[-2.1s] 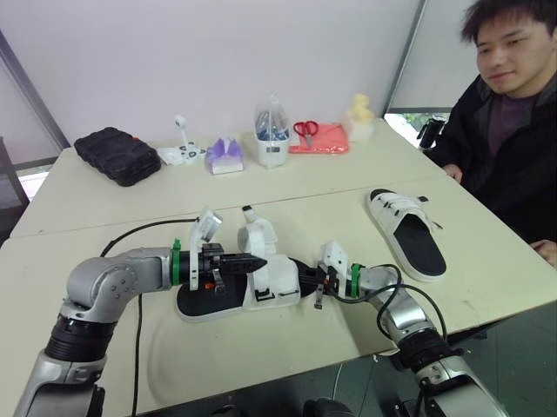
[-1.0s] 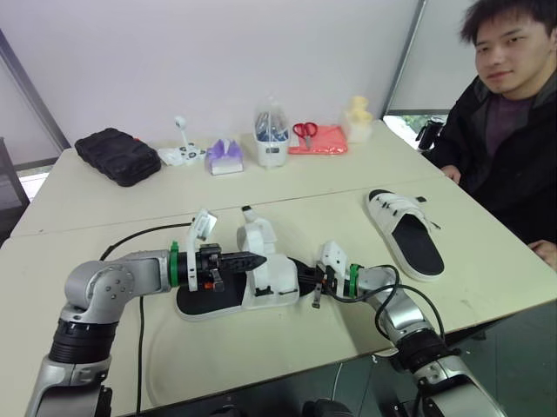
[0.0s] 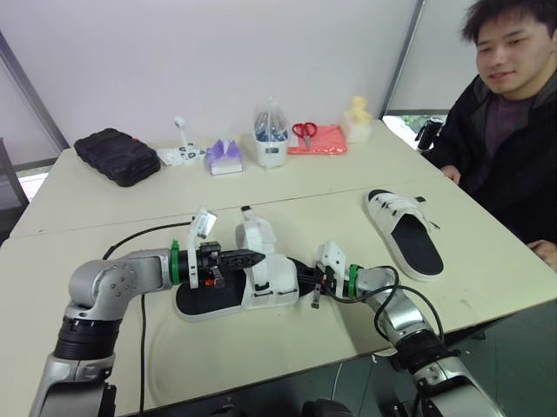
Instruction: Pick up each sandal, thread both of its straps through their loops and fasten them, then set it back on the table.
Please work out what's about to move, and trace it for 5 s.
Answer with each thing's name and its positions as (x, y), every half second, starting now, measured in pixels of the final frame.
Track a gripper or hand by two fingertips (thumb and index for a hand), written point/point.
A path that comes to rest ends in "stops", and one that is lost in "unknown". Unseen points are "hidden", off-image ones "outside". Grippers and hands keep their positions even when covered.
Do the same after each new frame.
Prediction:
left gripper: (265, 256)/(264, 255) (267, 260)/(265, 259) (269, 263)/(267, 262) (270, 265)/(268, 264) (268, 263)/(265, 261) (265, 261)/(263, 259) (267, 261)/(265, 259) (268, 272)/(265, 270) (269, 287)/(261, 273) (261, 316)/(249, 293) (259, 342)/(246, 316)
hand on the left: (459, 175)/(456, 184) (462, 179)/(459, 188) (465, 182)/(463, 192) (469, 185)/(466, 195) (472, 187)/(470, 198) (476, 189)/(474, 201) (472, 188)/(470, 197) (466, 186)/(464, 194) (463, 183)/(461, 192) (458, 161)/(451, 170) (453, 129)/(438, 139)
hand on the right: (528, 245)/(538, 255) (533, 249)/(541, 258) (538, 252)/(544, 261) (542, 255)/(547, 264) outside outside outside outside outside outside (495, 201)/(494, 209)

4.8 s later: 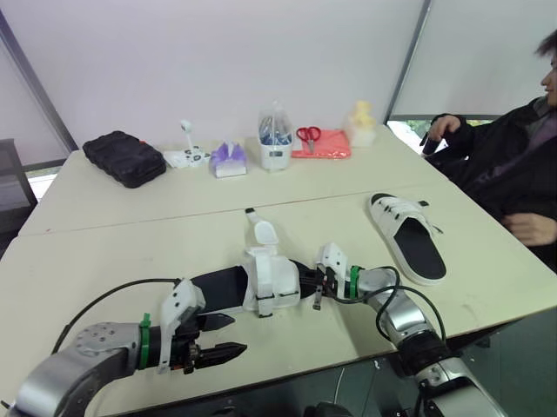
dark green box: hidden hidden hidden (434, 142) (485, 174) (490, 182) (481, 183) (473, 182) (468, 182) (462, 181) (455, 181)
black smartphone: (432, 144) hidden hidden hidden hidden (427, 141) hidden hidden hidden hidden (455, 126)
left gripper: (247, 347)/(235, 320) (277, 336)/(264, 310) (272, 331)/(269, 328) (265, 371)/(264, 366) (280, 277)/(278, 275) (272, 239)/(269, 239) (252, 227)/(238, 226) (252, 233)/(241, 230) (251, 232)/(247, 231) (246, 233)/(243, 237) (240, 234)/(239, 242)
right gripper: (291, 275)/(291, 281) (289, 275)/(289, 282) (289, 277)/(289, 284) (289, 277)/(289, 284) (285, 277)/(285, 284) (285, 278)/(285, 285) stops
hand on the left: (453, 129)/(438, 139) outside (447, 172)/(442, 175) (460, 129)/(442, 115) (518, 149)/(499, 151) (431, 151)/(419, 155) outside outside outside outside (466, 130)/(462, 145)
hand on the right: (505, 218)/(507, 228) (481, 176)/(475, 182) (487, 182)/(482, 188) (493, 159)/(482, 168) (536, 152)/(515, 162) (531, 180)/(511, 190) (513, 184)/(493, 195) (502, 187)/(484, 200) (497, 187)/(480, 201) (494, 185)/(476, 198) (492, 182)/(472, 195)

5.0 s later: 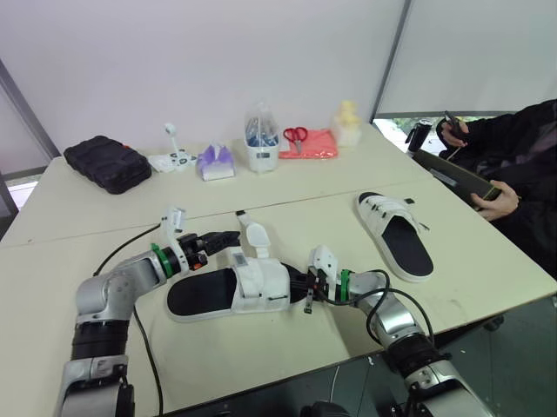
dark green box: (455, 181) (454, 173) (455, 175) (455, 175) (452, 175) (450, 175) (448, 175) (444, 171) (449, 174) (455, 178) (459, 180)
black smartphone: (455, 126) (457, 125) (454, 126) (458, 126) (453, 128) (448, 130) stops
left gripper: (240, 234)/(239, 242) (249, 242)/(239, 238) (251, 226)/(248, 223) (262, 217)/(258, 213) (253, 211)/(249, 209) (245, 205)/(240, 205) (240, 205)/(235, 207) (253, 229)/(249, 229) (265, 214)/(261, 214) (266, 209)/(262, 208) (272, 217)/(264, 223)
hand on the left: (466, 130)/(462, 145) (466, 134)/(468, 147) (462, 135)/(464, 148) (467, 135)/(469, 147) (463, 136)/(464, 147) (458, 137)/(459, 147) stops
hand on the right: (492, 182)/(472, 195) (485, 169)/(460, 180) (520, 173)/(507, 183) (522, 175)/(515, 182) (506, 166)/(499, 175) (490, 158)/(483, 168) (476, 154)/(466, 165) (469, 167)/(447, 178) (472, 176)/(449, 188) (511, 135)/(514, 148) (550, 102)/(555, 114)

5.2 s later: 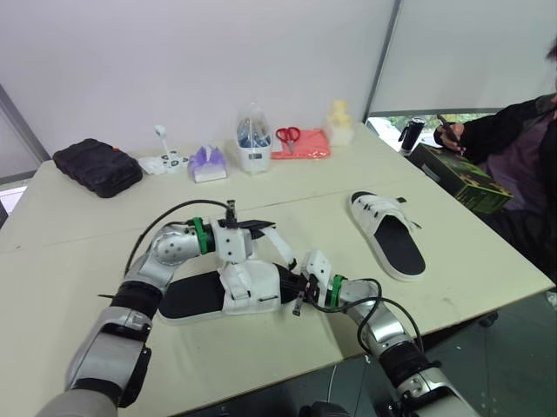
white sandal with black insole: (229, 291) (228, 292) (228, 292) (226, 292) (224, 293) (224, 293) (218, 297) (216, 298) stops
dark green box: (460, 180) (460, 180) (459, 179) (456, 178) (452, 179) (450, 183) (442, 179) (440, 178) stops
black smartphone: (448, 130) (471, 129) (474, 133) (473, 134) (477, 122) (495, 107) (491, 92) (488, 87) (487, 86) (487, 86) (481, 92)
left gripper: (275, 223)/(265, 233) (265, 224)/(262, 228) (260, 196)/(259, 227) (223, 150)/(236, 187) (199, 179)/(225, 208) (232, 225)/(261, 239) (247, 233)/(278, 242) (243, 231)/(273, 236) (242, 229)/(270, 234) (244, 226)/(266, 231) (246, 222)/(257, 226)
right gripper: (273, 278)/(273, 285) (273, 277)/(273, 284) (273, 276)/(273, 283) (272, 275)/(272, 282) (269, 276)/(269, 283) (269, 277)/(269, 284) (263, 279)/(263, 285) (262, 279)/(262, 286) stops
hand on the left: (455, 138)/(460, 149) (466, 131)/(475, 149) (470, 135)/(479, 152) (467, 134)/(476, 152) (473, 116)/(470, 132) (495, 97)/(483, 110) (491, 84)/(476, 91) (488, 79)/(473, 86) (485, 77)/(470, 84) (482, 76)/(468, 83) (476, 80)/(463, 88)
hand on the right: (553, 100)/(555, 114) (480, 129)/(474, 120) (480, 136)/(471, 129) (475, 138)/(467, 129) (480, 131)/(472, 116) (508, 117)/(501, 107) (507, 104)/(497, 94) (505, 97)/(494, 87) (502, 96)/(493, 83) (499, 95)/(491, 80) (493, 100)/(486, 85)

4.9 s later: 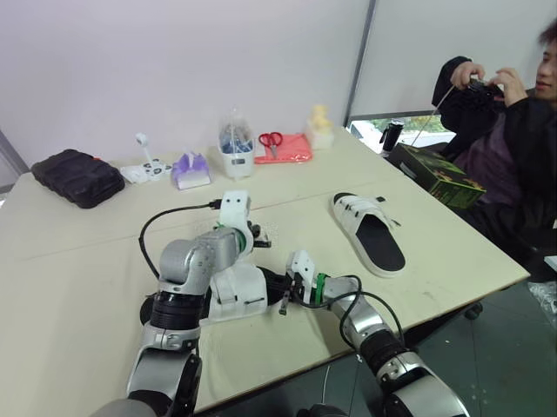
black smartphone: (484, 89) (471, 104) (460, 116) (457, 121) (460, 122) (463, 124) (466, 125) (460, 124) (455, 124) stops
left gripper: (247, 224)/(259, 228) (240, 214)/(249, 216) (236, 207)/(244, 209) (241, 215)/(259, 218) (229, 205)/(248, 211) (216, 195)/(237, 204) (204, 186)/(226, 197) (207, 208)/(223, 213) (213, 217)/(225, 222) (226, 216)/(235, 222) (254, 207)/(257, 210)
hand on the left: (480, 76)/(466, 83) (459, 98)/(454, 105) (432, 121)/(433, 128) (386, 149)/(378, 155) (411, 143)/(409, 152) (436, 137)/(441, 149) (460, 130)/(473, 146) (456, 130)/(468, 146) (452, 129)/(466, 145) (449, 128)/(467, 143) (452, 127)/(472, 142)
hand on the right: (496, 97)/(488, 83) (482, 113)/(476, 95) (472, 126)/(466, 104) (475, 126)/(466, 103) (492, 116)/(480, 101) (508, 106)/(494, 98) (525, 96)/(508, 96) (528, 87)/(515, 85) (528, 86)/(513, 84) (524, 88)/(508, 86) (517, 94)/(508, 92)

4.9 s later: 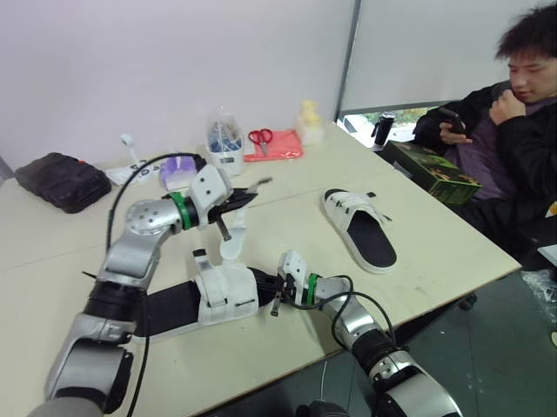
left gripper: (255, 192)/(259, 195) (252, 267)/(249, 270) (238, 267)/(234, 290) (202, 238)/(198, 258) (211, 248)/(201, 244) (233, 321)/(218, 305) (249, 337)/(233, 317) (255, 305)/(252, 303) (256, 269)/(253, 269) (256, 269)/(253, 268) (253, 274)/(251, 273)
hand on the left: (450, 126)/(471, 141) (458, 131)/(475, 148) (455, 130)/(472, 147) (451, 130)/(469, 148) (445, 130)/(462, 146) stops
hand on the right: (513, 94)/(506, 91) (533, 94)/(515, 93) (523, 98)/(512, 95) (514, 105)/(504, 101) (514, 100)/(501, 96) (520, 98)/(504, 95) (517, 106)/(503, 101) (469, 171)/(458, 166) (463, 198)/(450, 176) stops

